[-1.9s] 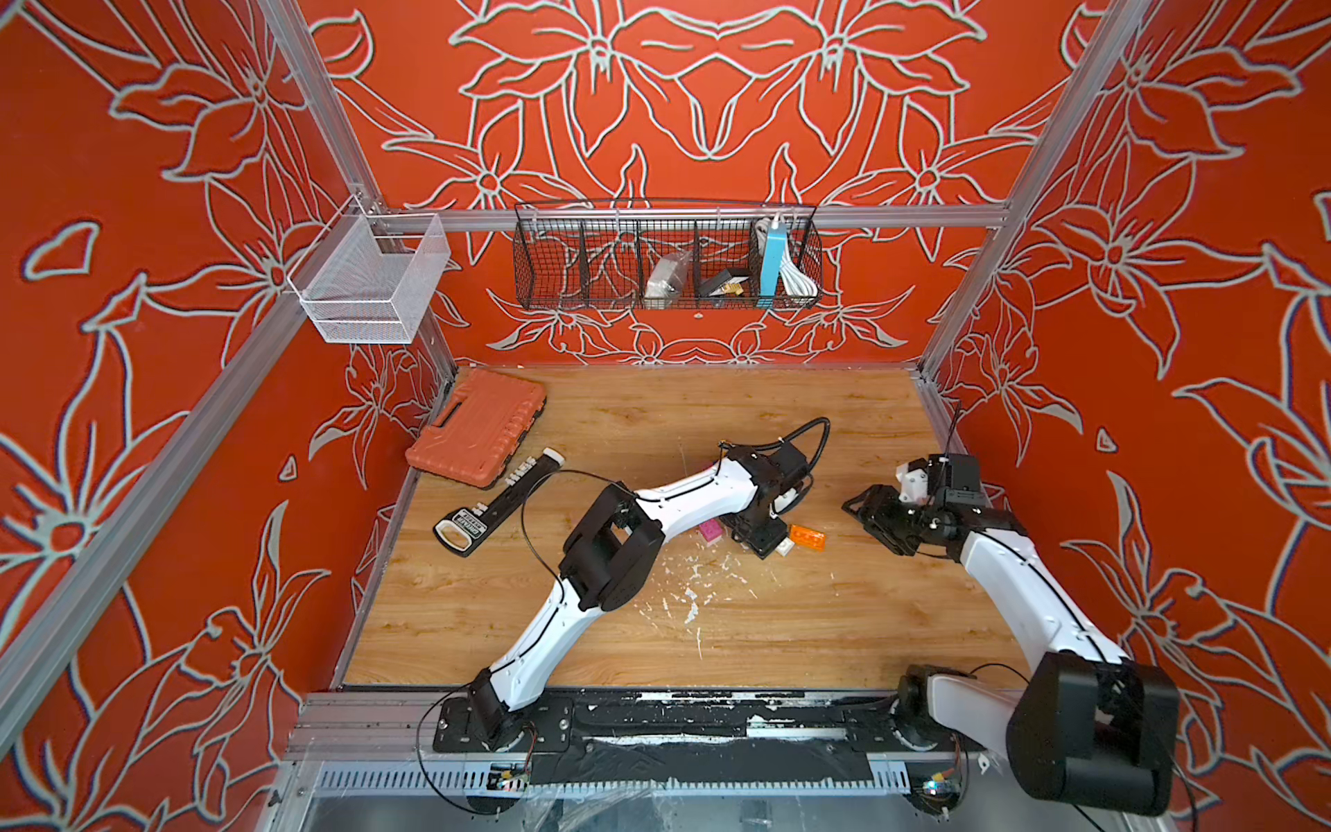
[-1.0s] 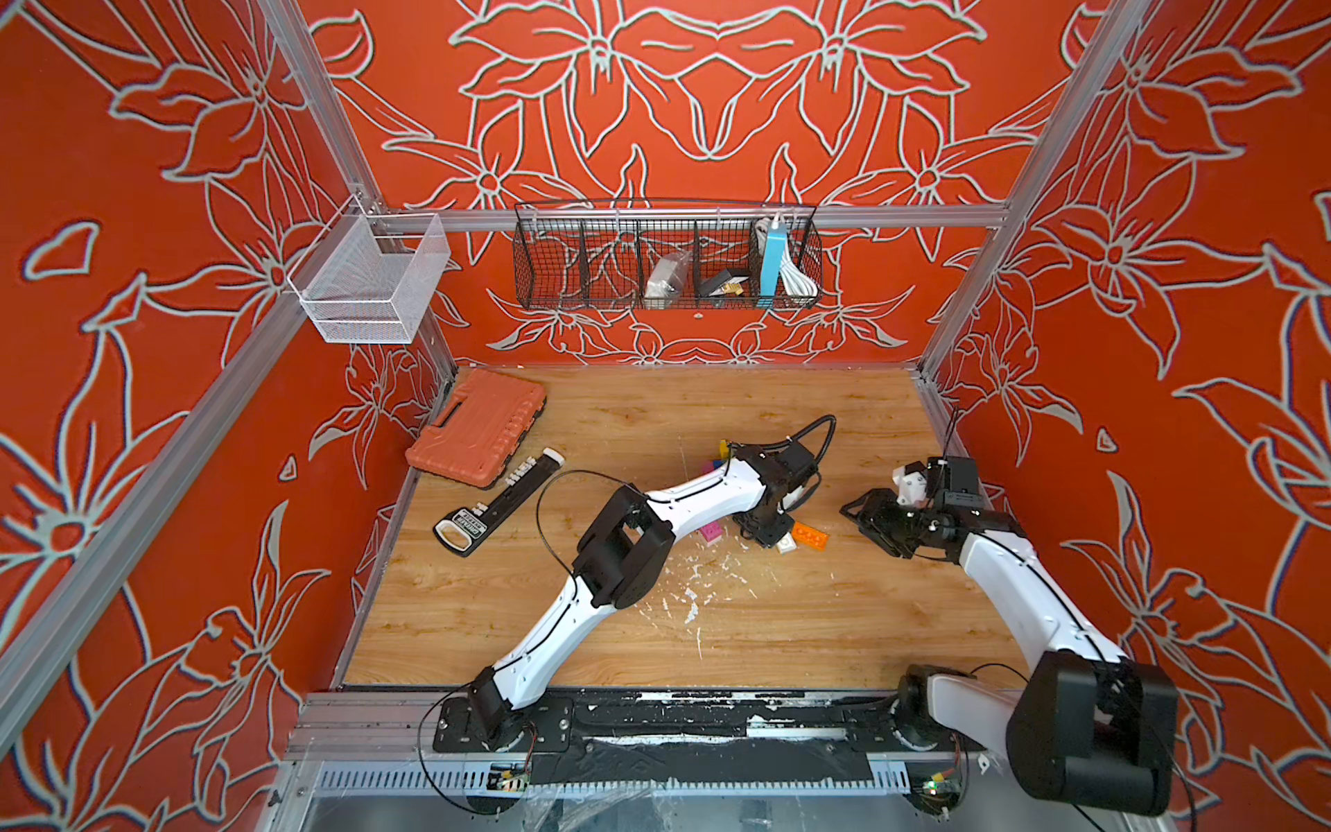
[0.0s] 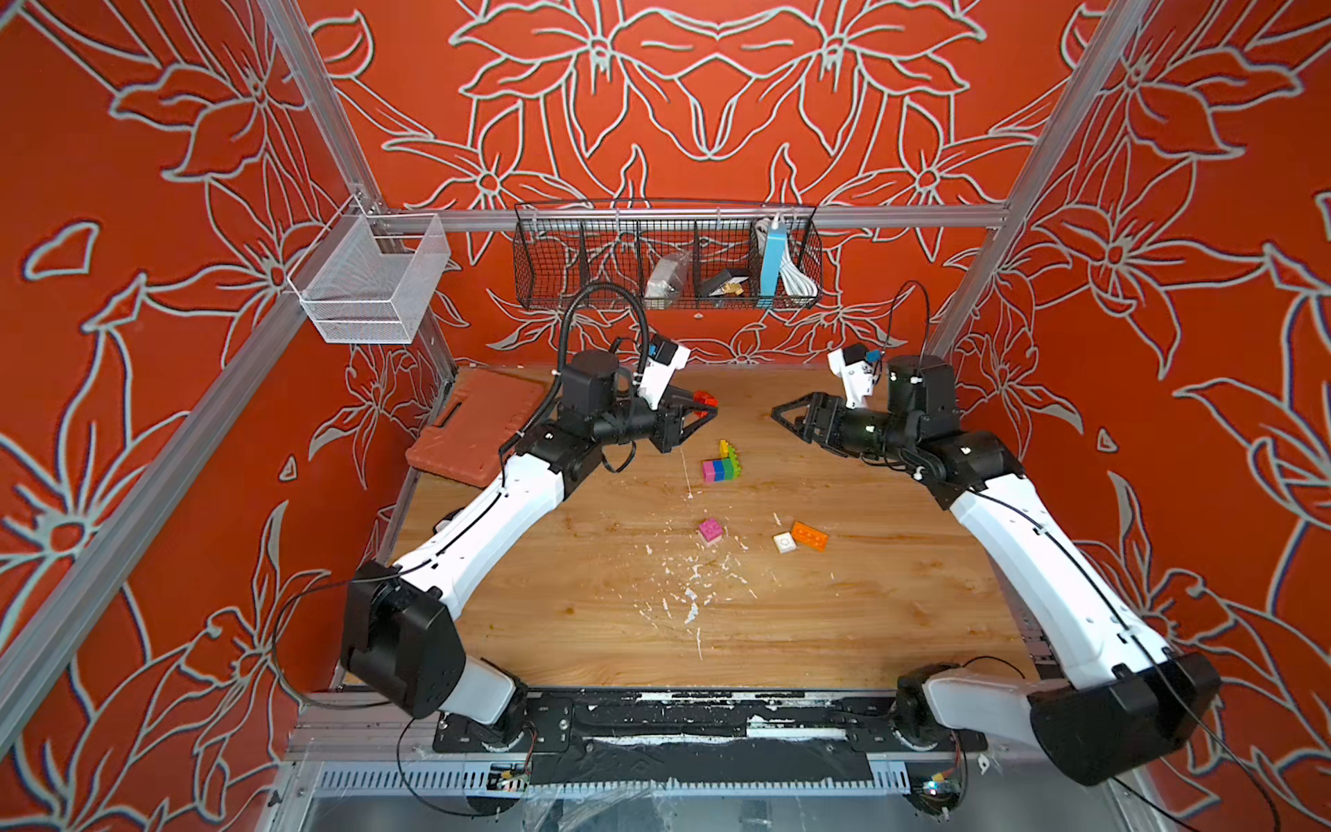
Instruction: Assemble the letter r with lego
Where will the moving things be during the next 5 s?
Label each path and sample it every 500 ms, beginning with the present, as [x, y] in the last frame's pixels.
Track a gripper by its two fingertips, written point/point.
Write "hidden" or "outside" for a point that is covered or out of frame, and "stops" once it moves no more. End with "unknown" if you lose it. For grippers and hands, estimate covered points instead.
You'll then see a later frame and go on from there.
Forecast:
robot's left gripper: [705, 402]/[715, 411] [698, 363]/[705, 385] [706, 373]/[711, 397] [709, 381]/[712, 405] [710, 381]/[713, 406] [710, 384]/[713, 408] [710, 359]/[722, 433] [668, 412]/[708, 440] [626, 510]/[673, 501] [619, 538]/[663, 520] [619, 538]/[658, 515]
robot's right gripper: [774, 412]/[796, 423] [744, 374]/[754, 383] [711, 390]/[715, 391] [701, 393]/[703, 395] [694, 394]/[697, 397] [695, 391]/[698, 393] [706, 395]/[710, 395] [747, 451]/[761, 445] [743, 497]/[758, 491] [722, 511]/[736, 504] [702, 521]/[715, 513]

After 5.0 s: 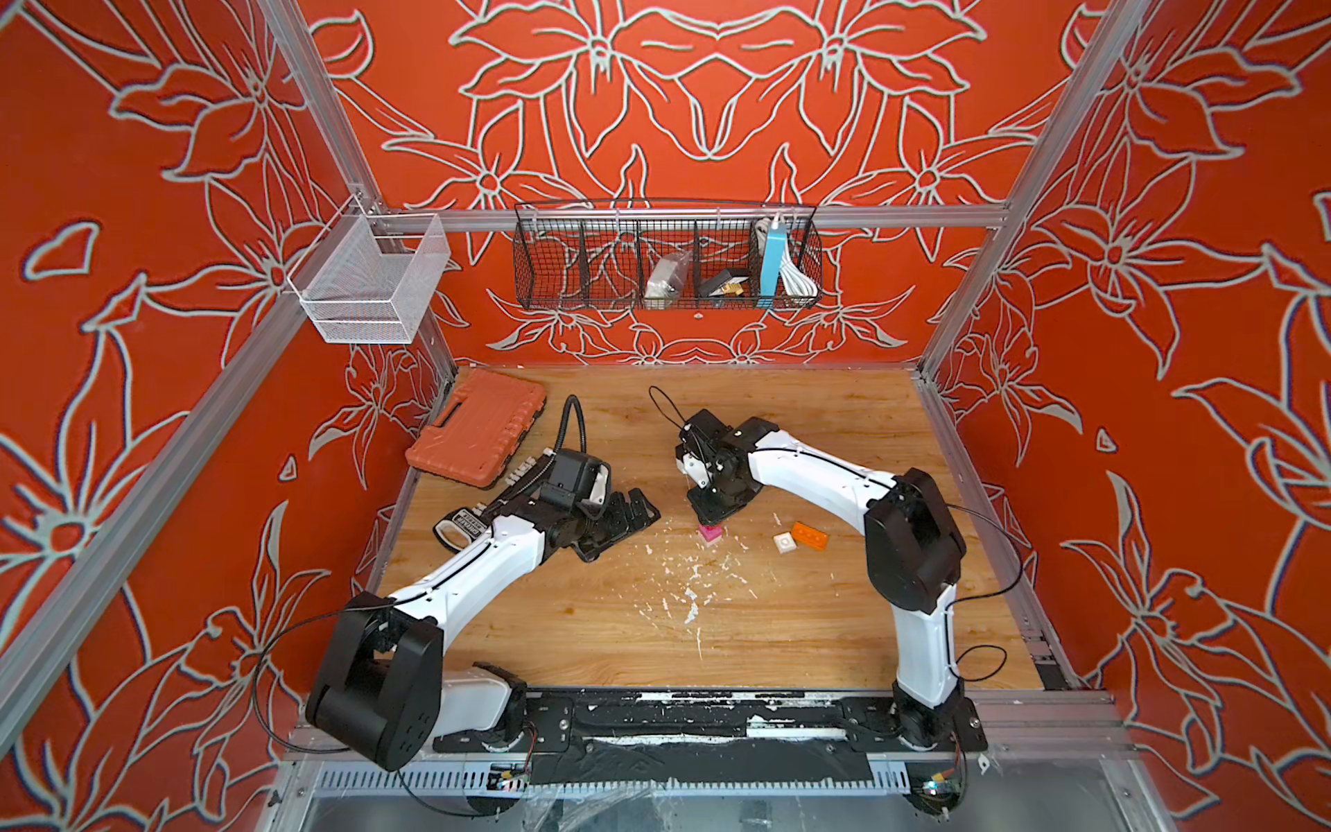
robot's left gripper: [619, 538]/[658, 515] [621, 536]/[660, 514] [621, 536]/[660, 514] [609, 529]/[649, 507] [609, 528]/[649, 506] [601, 520]/[640, 499] [589, 509]/[632, 490] [666, 488]/[711, 496] [754, 502]/[787, 531] [779, 526]/[801, 557] [780, 527]/[799, 557]
robot's right gripper: [702, 521]/[715, 513] [703, 527]/[715, 519] [701, 528]/[714, 520] [701, 535]/[714, 526] [702, 537]/[716, 529] [688, 530]/[700, 521] [669, 525]/[706, 498] [764, 486]/[811, 480] [842, 503]/[870, 532] [856, 506]/[875, 538] [856, 508]/[876, 538]

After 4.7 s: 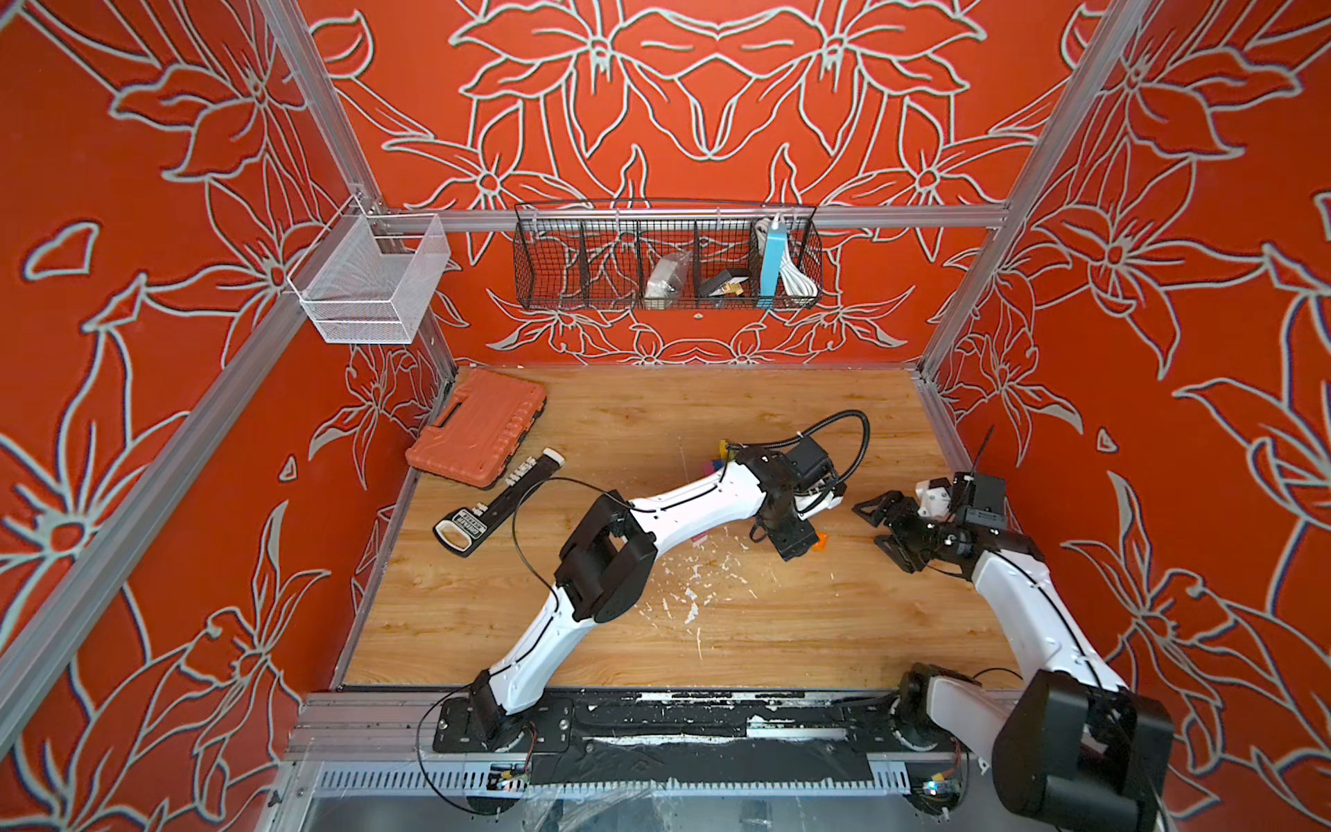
white lego brick: hidden hidden hidden hidden hidden hidden [658, 424] [672, 405] [711, 397] [720, 397] [726, 398]
robot's left gripper: [783, 524]/[804, 554] [779, 527]/[797, 558] [779, 532]/[793, 555] [779, 539]/[787, 552] [790, 484]/[800, 497] [715, 432]/[727, 438] [654, 421]/[666, 432] [665, 400]/[675, 416] [713, 391]/[718, 413] [725, 389]/[729, 412] [729, 393]/[733, 416]
robot's right gripper: [856, 508]/[876, 539] [856, 509]/[876, 538] [856, 509]/[876, 538] [857, 509]/[877, 537] [860, 495]/[882, 523] [804, 460]/[836, 476] [744, 447]/[778, 447] [738, 418]/[763, 425] [740, 392]/[748, 398] [727, 388]/[729, 395] [721, 393]/[721, 397]

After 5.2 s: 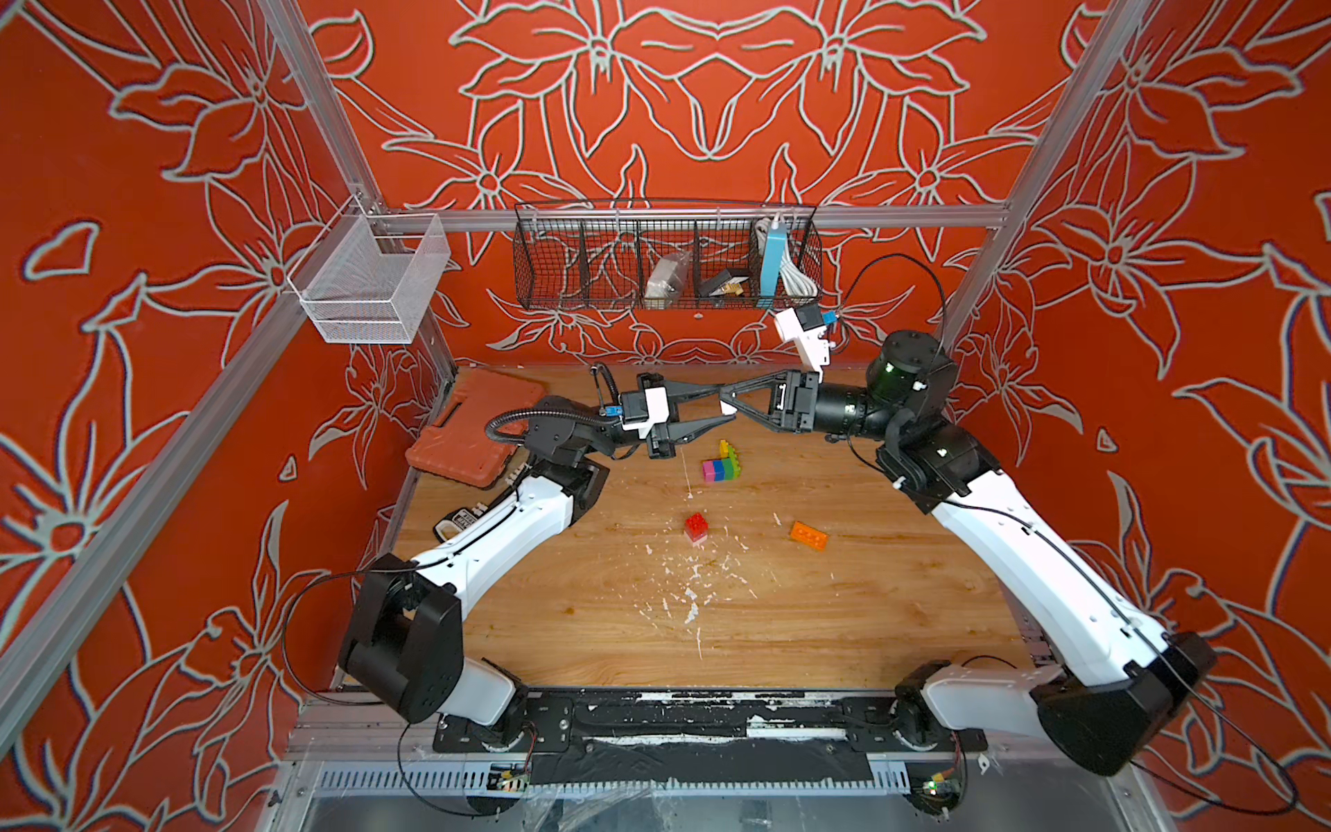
white lego brick: [728, 399] [728, 399] [728, 399] [745, 421] hidden hidden hidden hidden [734, 522] stops
robot's left gripper: [730, 393]/[734, 416] [730, 393]/[734, 416] [730, 394]/[734, 416] [713, 370]/[732, 440] [645, 458]/[685, 493] [619, 485]/[667, 492] [610, 495]/[658, 493] [611, 499]/[658, 497] [682, 485]/[726, 502] [697, 490]/[738, 506] [694, 496]/[736, 510]
robot's right gripper: [720, 394]/[720, 397] [719, 395]/[719, 399] [719, 400]/[719, 402] [729, 412]/[735, 411] [738, 499]/[752, 493] [725, 519]/[738, 513] [726, 522]/[740, 515] [722, 525]/[744, 515] [795, 501]/[826, 509] [799, 514]/[829, 530] [788, 513]/[815, 527]

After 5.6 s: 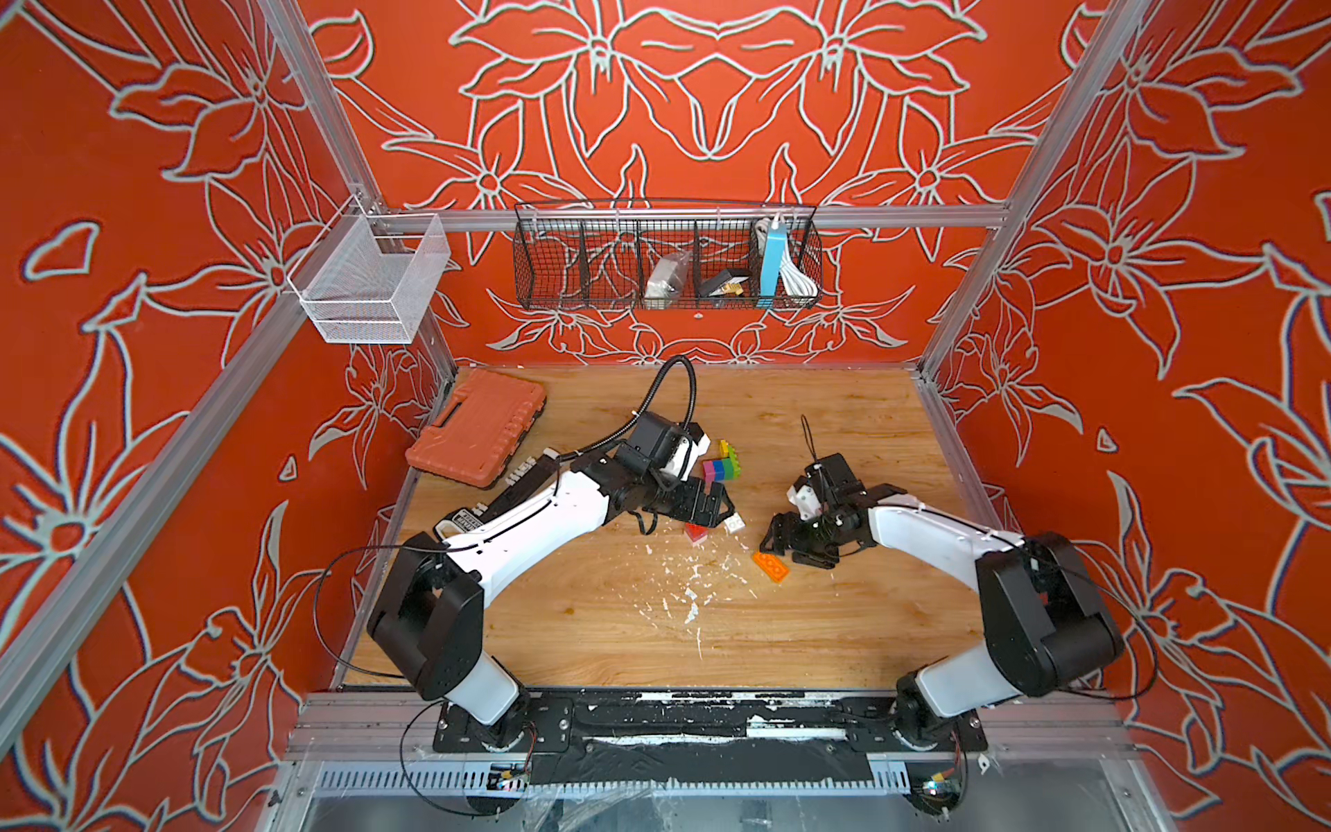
orange lego brick: [769, 566] [761, 567] [753, 567] [749, 568] hidden hidden hidden hidden [727, 430] [731, 418] [734, 418]
robot's left gripper: [689, 502]/[733, 511] [688, 504]/[731, 513] [670, 520]/[714, 528] [721, 555]/[752, 570] [732, 559]/[763, 579] [731, 566]/[759, 588] [737, 571]/[756, 586] [744, 567]/[757, 576] [723, 444]/[733, 447] [731, 437]/[735, 445] [734, 440]/[735, 449]
robot's right gripper: [761, 549]/[792, 559] [755, 563]/[784, 573] [744, 564]/[771, 570] [833, 514]/[856, 535] [840, 509]/[864, 530] [841, 511]/[864, 532] [841, 511]/[863, 532] [844, 500]/[868, 521] [777, 429]/[799, 428] [756, 408]/[759, 393] [745, 417]/[737, 396]

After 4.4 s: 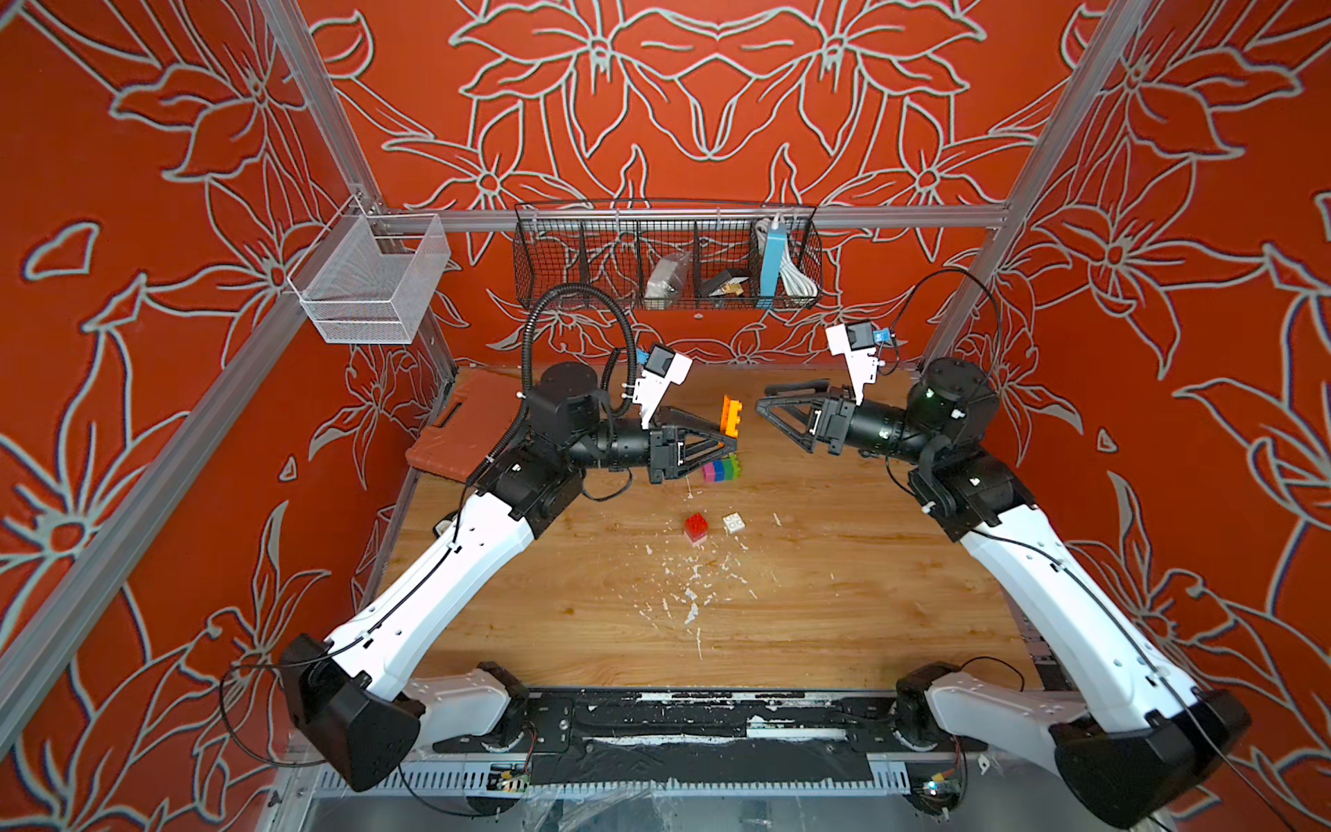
orange lego brick: [730, 418] [734, 418] [732, 418] [732, 418] [734, 420] [748, 456] [761, 491] [769, 522] [756, 531] [749, 536] [747, 539]
robot's left gripper: [729, 437]/[734, 445] [733, 440]/[735, 450] [733, 440]/[735, 449] [733, 440]/[734, 450] [734, 444]/[736, 454] [734, 445]/[736, 455] [696, 451]/[729, 470] [636, 491]/[676, 483] [625, 510]/[664, 494] stops
robot's right gripper: [757, 405]/[765, 393] [751, 415]/[743, 392] [736, 419]/[731, 403] [734, 417]/[730, 408] [732, 416]/[729, 407] [732, 416]/[728, 408] [741, 434]/[752, 427] [754, 512]/[769, 506] [740, 528]/[754, 523] stops

